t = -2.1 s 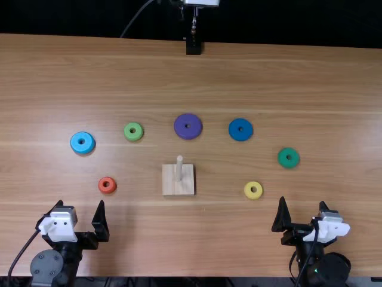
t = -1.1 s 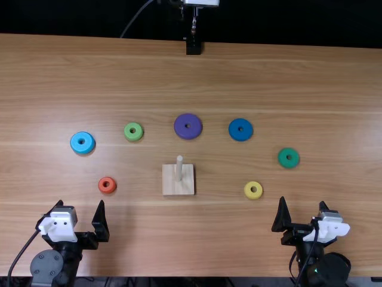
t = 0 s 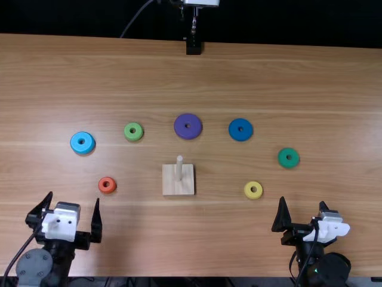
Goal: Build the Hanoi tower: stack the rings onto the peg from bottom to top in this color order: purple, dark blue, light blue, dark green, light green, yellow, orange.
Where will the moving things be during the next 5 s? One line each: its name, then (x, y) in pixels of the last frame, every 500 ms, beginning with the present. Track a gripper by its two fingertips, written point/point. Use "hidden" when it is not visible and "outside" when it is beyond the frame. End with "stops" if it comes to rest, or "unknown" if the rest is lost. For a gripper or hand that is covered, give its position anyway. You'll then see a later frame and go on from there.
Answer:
purple ring: (188, 126) (188, 126) (188, 126) (188, 126) (188, 126) hidden hidden hidden hidden (186, 129) (183, 134)
robot's left gripper: (55, 193)/(98, 199) (55, 146)/(102, 158) (76, 145)/(117, 158) (104, 119)/(142, 133) (135, 114)/(169, 129) (158, 120)/(189, 137) (166, 121)/(195, 137) (172, 121)/(200, 138) (174, 120)/(202, 136) (175, 120)/(202, 136) (174, 124)/(197, 137)

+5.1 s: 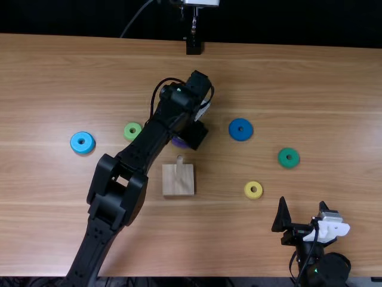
purple ring: (183, 135) (178, 130) (174, 125) (170, 121) hidden hidden hidden hidden hidden (181, 152) hidden
robot's left gripper: (171, 127)/(195, 141) (160, 117)/(186, 131) (154, 109)/(184, 124) (152, 114)/(183, 127) (151, 132)/(184, 144) (154, 149)/(186, 162) (166, 152)/(197, 167) (166, 152)/(198, 166) (162, 149)/(194, 163) (165, 145)/(197, 159) (160, 156)/(191, 169)

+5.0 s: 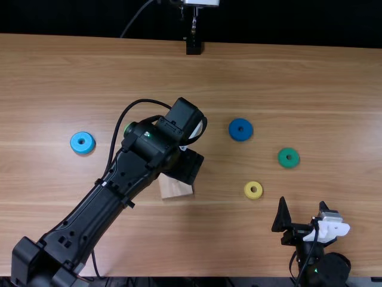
robot's left gripper: (160, 156)/(191, 169) (161, 153)/(195, 167) (163, 130)/(200, 144) (96, 103)/(139, 106) (57, 126)/(101, 128) (58, 174)/(102, 179) (64, 195)/(104, 199) (51, 197)/(92, 198) (51, 202)/(93, 202) stops

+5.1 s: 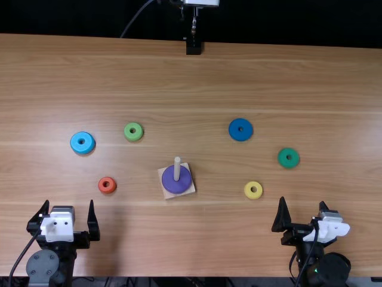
robot's right gripper: (282, 198)/(320, 201) (288, 197)/(327, 201) (311, 172)/(357, 176) (277, 150)/(320, 151) (241, 138)/(279, 135) (230, 126)/(265, 124) (224, 123)/(257, 121) (223, 124)/(255, 126) (222, 123)/(254, 125) (222, 126)/(253, 128) (226, 126)/(249, 128)

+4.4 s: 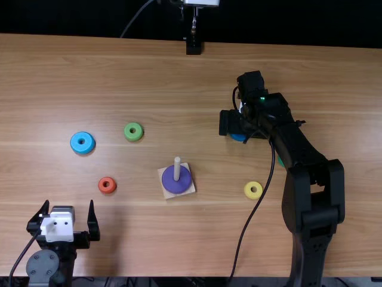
dark blue ring: (241, 130) (240, 132) (235, 136) (225, 141) hidden hidden hidden hidden hidden hidden hidden
robot's right gripper: (222, 126)/(253, 128) (226, 126)/(249, 128) (224, 136)/(249, 136) (203, 142)/(230, 134) (171, 156)/(197, 142) (167, 162)/(193, 147) (165, 164)/(191, 149) (162, 166)/(188, 150) (161, 167)/(186, 151) (160, 167)/(185, 152) (157, 170)/(186, 152)

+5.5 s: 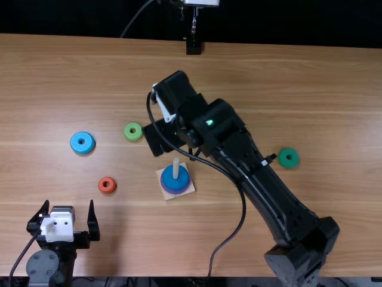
robot's left gripper: (51, 202)/(92, 202) (51, 202)/(92, 202) (51, 202)/(92, 202) (51, 202)/(92, 202) (51, 202)/(92, 202) (51, 202)/(92, 202) (51, 202)/(92, 202) (51, 202)/(92, 202) (51, 202)/(92, 202) (51, 201)/(92, 201) (34, 189)/(81, 189)
robot's right gripper: (149, 138)/(183, 120) (216, 91)/(259, 83) (288, 104)/(331, 108) (303, 152)/(346, 158) (294, 183)/(334, 187) (287, 193)/(325, 198) (285, 196)/(323, 200) stops

